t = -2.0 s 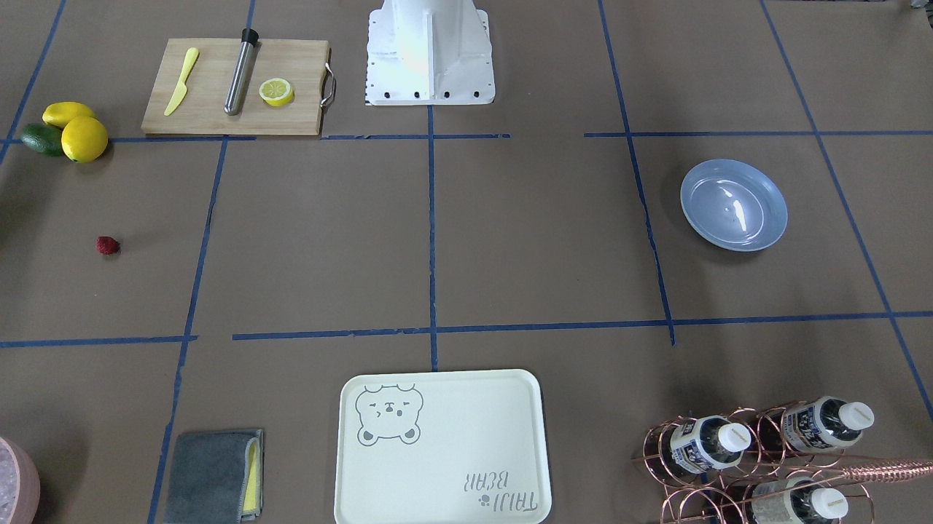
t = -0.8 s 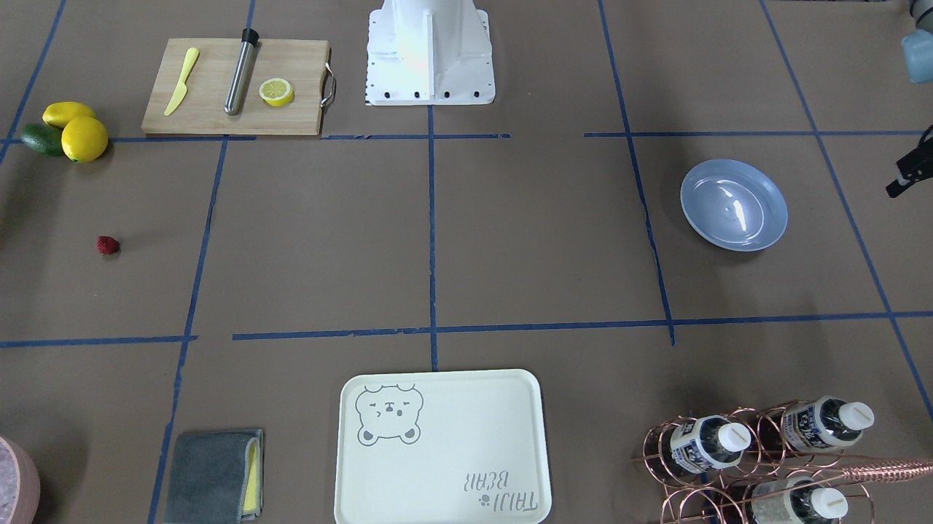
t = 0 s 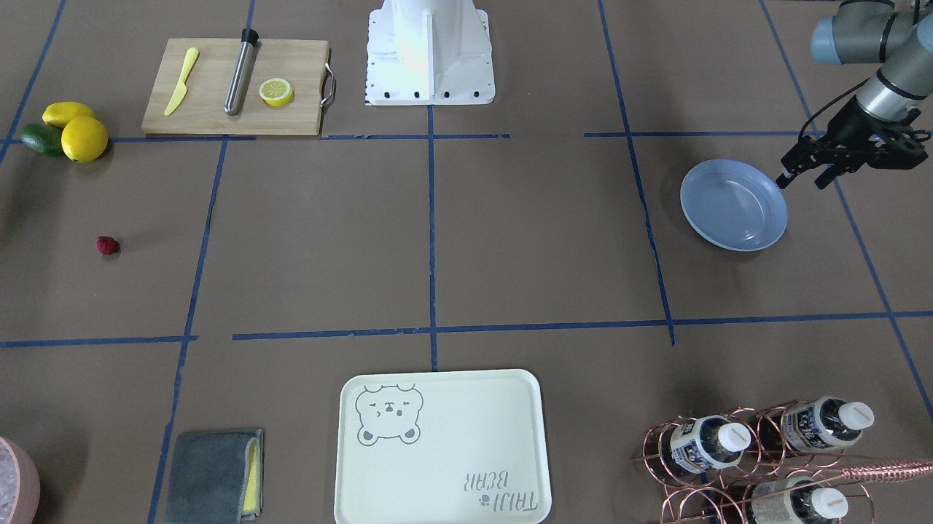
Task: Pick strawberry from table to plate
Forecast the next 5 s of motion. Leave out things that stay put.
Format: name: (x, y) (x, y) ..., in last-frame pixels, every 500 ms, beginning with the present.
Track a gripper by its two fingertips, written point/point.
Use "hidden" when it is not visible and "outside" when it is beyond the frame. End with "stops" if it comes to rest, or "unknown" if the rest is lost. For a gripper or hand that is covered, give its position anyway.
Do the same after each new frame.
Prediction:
blue plate: (733, 205) (733, 205) (736, 205) (728, 198) (702, 221) (645, 252) (522, 249) (457, 235) (437, 232) stops
robot's left gripper: (811, 188)/(775, 188) (796, 200)/(764, 201) (784, 204)/(769, 205) (773, 197)/(770, 197) (774, 188)/(772, 188) (692, 237)/(689, 237) (536, 216)/(534, 217) (494, 214)/(492, 214) (489, 209)/(482, 211) (535, 210)/(497, 219) (558, 215)/(511, 225)
robot's right gripper: outside outside outside outside outside outside outside (49, 236)/outside (62, 235)/(5, 241) (92, 239)/(36, 243) (119, 240)/(65, 243)

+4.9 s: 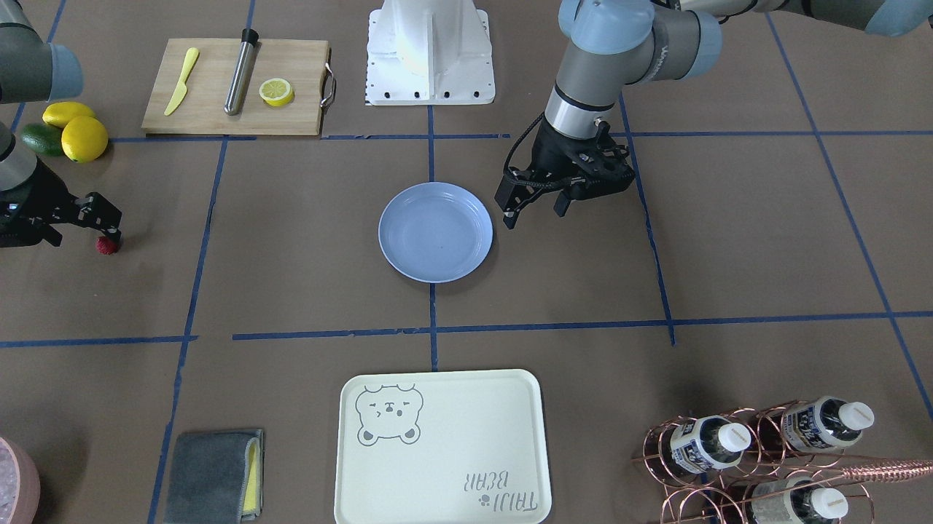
red strawberry: (108, 246) (111, 246) (132, 244) (153, 243) (180, 241) (293, 238) (398, 236) (422, 237) (437, 239) stops
robot's left gripper: (557, 214)/(510, 224) (566, 219)/(519, 229) (570, 220)/(524, 232) (577, 224)/(530, 236) (644, 247)/(590, 256) (739, 264)/(680, 270) (841, 273)/(772, 275) (892, 276)/(819, 277) (894, 276)/(820, 277) (902, 277)/(828, 278) outside/(880, 254)
robot's right gripper: (117, 239)/(62, 243) (128, 242)/(76, 246) (124, 247)/(92, 249) (124, 245)/(106, 247) (192, 242)/(172, 246) (326, 228)/(307, 230) (411, 237)/(393, 238) (441, 240)/(425, 242) (451, 237)/(423, 239) (447, 243)/(395, 246) (310, 268)/(243, 275)

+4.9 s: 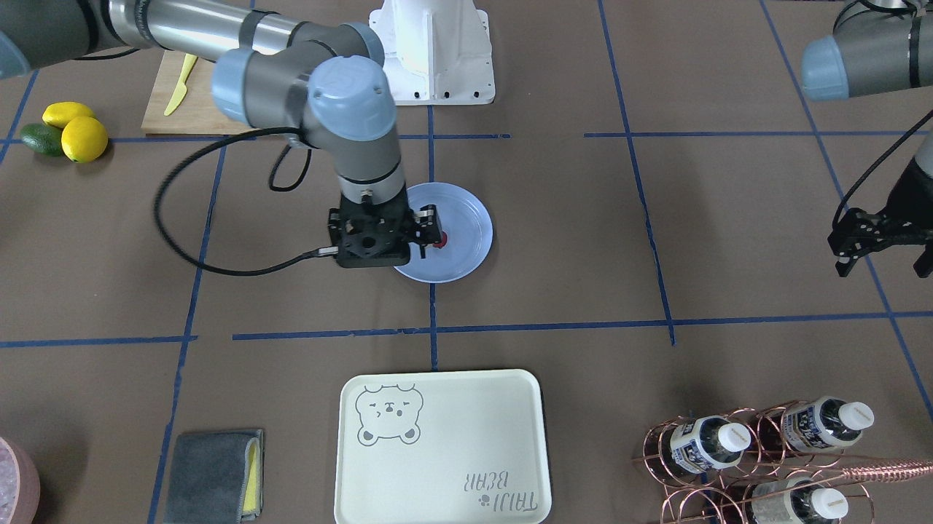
robot's left gripper: outside/(866, 260) outside outside outside outside outside stops
robot's right gripper: (350, 266)/(286, 271) (98, 257)/(23, 275) outside outside outside outside outside stops

